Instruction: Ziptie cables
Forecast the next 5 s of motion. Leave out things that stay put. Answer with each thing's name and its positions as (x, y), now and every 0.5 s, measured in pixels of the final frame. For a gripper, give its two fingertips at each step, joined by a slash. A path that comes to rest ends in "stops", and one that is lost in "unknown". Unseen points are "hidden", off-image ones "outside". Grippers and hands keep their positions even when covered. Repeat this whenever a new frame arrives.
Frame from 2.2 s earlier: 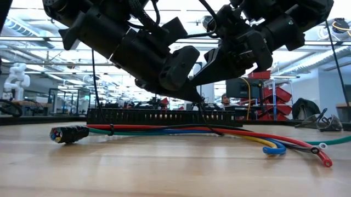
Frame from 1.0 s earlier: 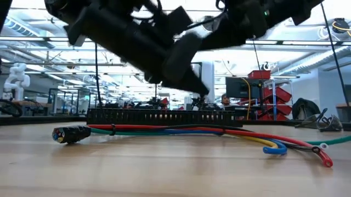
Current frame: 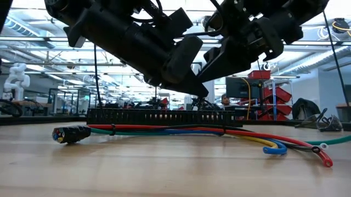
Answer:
multicolored cable bundle: (200, 131) (200, 131) (200, 131) (200, 131) (202, 131) (208, 131) stops
black zip tie: (209, 108) (211, 109) (216, 109) (219, 110) (220, 110) stops
robot's left gripper: (207, 92)/(207, 92) (208, 94)/(209, 94) (213, 90)/(215, 91) (215, 92)/(217, 94) (217, 98)/(217, 98) (217, 98)/(217, 98) (220, 93)/(220, 93) (221, 92)/(221, 92) (222, 90)/(222, 90) (225, 88)/(225, 88) (221, 94)/(221, 94)
robot's right gripper: (197, 79)/(194, 80) (199, 83)/(199, 83) (207, 81)/(207, 81) (212, 75)/(212, 75) (214, 76)/(214, 76) (208, 55)/(208, 55) (222, 75)/(209, 78) (221, 78)/(214, 79) (223, 77)/(216, 78) (215, 83)/(214, 83) (210, 83)/(210, 83)

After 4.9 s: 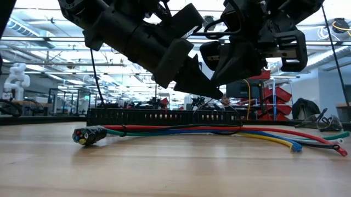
multicolored cable bundle: (210, 130) (213, 130) (212, 130) (212, 130) (212, 130) (212, 130) (212, 130) (212, 130) (212, 130) (214, 130) (218, 127)
black zip tie: (220, 107) (220, 106) (221, 106) (222, 104) (222, 103) (224, 102) (226, 102) (228, 101) (228, 101) (229, 100) (226, 97)
black zip tie: (98, 86) (97, 85) (96, 84) (95, 83) (95, 83) (95, 83) (94, 82) (94, 82) (94, 82) (94, 82) (81, 74)
robot's left gripper: (221, 93)/(222, 94) (222, 93)/(222, 93) (219, 94)/(219, 94) (223, 88)/(223, 88) (225, 85)/(225, 85) (225, 84)/(225, 84) (225, 84)/(231, 84) (224, 85)/(229, 86) (230, 83)/(233, 82) (231, 86)/(231, 86) (224, 96)/(224, 96)
robot's right gripper: (211, 83)/(211, 83) (202, 66)/(202, 66) (228, 74)/(226, 74) (225, 75)/(215, 76) (217, 77)/(217, 77) (217, 79)/(217, 79) (220, 76)/(220, 76) (230, 68)/(230, 68) (230, 68)/(230, 68) (225, 64)/(225, 64) (214, 48)/(214, 48)

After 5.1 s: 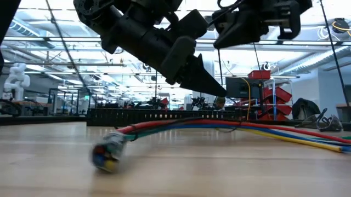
multicolored cable bundle: (218, 126) (227, 126) (235, 133) (240, 141) (244, 139) (248, 137) (251, 136) (258, 128) (267, 124) (267, 128) (264, 135)
black zip tie: (225, 96) (225, 90) (232, 82) (244, 76) (246, 73) (248, 70) (246, 67) (237, 63) (228, 60) (219, 71) (206, 90)
black zip tie: (77, 72) (103, 69) (123, 80) (124, 97) (126, 94) (128, 91) (130, 87) (155, 76) (181, 72) (187, 79) (187, 87)
robot's left gripper: (225, 96)/(225, 96) (232, 109)/(232, 109) (231, 115)/(231, 115) (232, 113)/(232, 113) (239, 102)/(239, 102) (241, 98)/(241, 98) (241, 99)/(241, 99) (244, 92)/(244, 92) (247, 95)/(247, 95) (243, 102)/(243, 102) (206, 76)/(211, 72)
robot's right gripper: (214, 44)/(214, 44) (211, 36)/(211, 36) (203, 27)/(203, 27) (244, 68)/(243, 68) (249, 84)/(239, 86) (244, 79)/(230, 81) (239, 82)/(238, 82) (227, 65)/(227, 65) (216, 56)/(216, 56) (211, 61)/(211, 61) (234, 57)/(232, 52)

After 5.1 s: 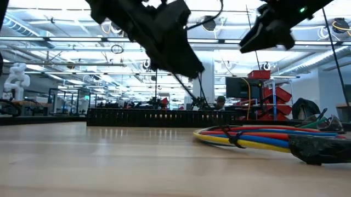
multicolored cable bundle: (263, 137) (263, 137) (263, 137) (256, 137) (249, 137) (241, 137) (221, 132) (208, 130) (208, 130) (208, 130) (214, 129)
black zip tie: (204, 94) (206, 92) (205, 92) (214, 92) (224, 93) (233, 93) (235, 91) (236, 90) (236, 90) (236, 90) (245, 92)
black zip tie: (186, 89) (189, 82) (177, 88) (164, 89) (152, 91) (140, 93) (127, 90) (120, 89) (121, 89) (121, 89) (131, 83)
robot's left gripper: (198, 75)/(203, 69) (171, 44)/(184, 21) (182, 115)/(205, 81) (176, 74)/(199, 54) outside outside (67, 76)/(95, 51) (100, 67)/(111, 66) (111, 102)/(125, 108) (113, 130)/(126, 134) (115, 140)/(116, 141)
robot's right gripper: (239, 49)/(239, 44) (273, 71)/(260, 72) (271, 102)/(260, 98) (314, 69)/(287, 72) outside/(334, 129) (271, 169)/(254, 165) (122, 100)/(121, 99) (210, 60)/(204, 61) (291, 62)/(283, 63) (319, 78)/(309, 79) (269, 71)/(267, 74)

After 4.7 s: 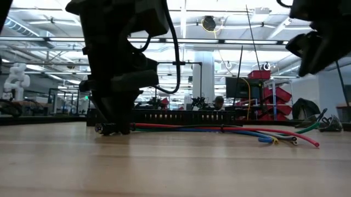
multicolored cable bundle: (208, 130) (218, 128) (219, 121) (226, 92) (219, 76) (201, 80) (182, 88) (172, 95) (171, 100) (168, 105) (166, 109)
black zip tie: (236, 90) (251, 93) (253, 93) (260, 78) (239, 52) (218, 53) (199, 61) (187, 67) (187, 71) (184, 76) (183, 78)
black zip tie: (121, 89) (137, 79) (147, 59) (163, 18) (150, 29) (141, 45) (133, 59) (129, 68) (128, 73) (124, 77) (123, 73)
robot's left gripper: (113, 135)/(120, 138) (117, 128)/(118, 128) (124, 98)/(125, 98) (151, 43)/(152, 42) (124, 49)/(124, 49) (123, 73)/(123, 73) (109, 97)/(109, 97) (108, 97)/(109, 97) (107, 100)/(107, 100) (101, 111)/(101, 111) (93, 111)/(93, 111)
robot's right gripper: (311, 73)/(302, 75) (273, 92)/(269, 96) (263, 129)/(260, 132) (252, 143)/(253, 142) (249, 111)/(249, 111) (220, 84)/(220, 84) (201, 105)/(201, 105) (202, 103)/(202, 103) (200, 111)/(200, 111) (201, 115)/(201, 115) (208, 116)/(205, 112)

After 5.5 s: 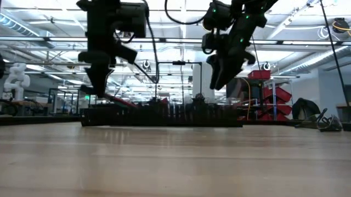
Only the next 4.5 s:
multicolored cable bundle: (163, 113) (164, 115) (164, 117) (160, 117) (158, 117) (158, 117) (157, 116) (154, 116) (149, 118) (158, 118)
black zip tie: (182, 79) (186, 79) (190, 78) (188, 78) (188, 78) (189, 78) (187, 78) (181, 78) (175, 78) (183, 78)
black zip tie: (122, 68) (123, 72) (124, 76) (117, 77) (114, 74) (114, 73) (115, 74) (116, 76) (115, 83) (115, 80)
black slotted cable duct: (160, 116) (158, 117) (157, 119) (153, 119) (151, 119) (151, 119) (151, 119) (151, 119) (147, 119) (153, 119)
robot's left gripper: (100, 97)/(99, 97) (99, 95)/(97, 96) (98, 108)/(96, 110) (96, 106)/(92, 110) (98, 94)/(93, 100) (98, 82)/(93, 85) (79, 98)/(73, 101) (77, 87)/(74, 95) (73, 105)/(71, 114) (79, 113)/(80, 120)
robot's right gripper: (215, 89)/(211, 88) (230, 79)/(223, 82) (230, 71)/(222, 75) (233, 70)/(224, 75) (238, 70)/(229, 75) (236, 71)/(227, 75) (234, 70)/(225, 74) (236, 70)/(227, 75) (243, 69)/(233, 74) (244, 70)/(233, 74)

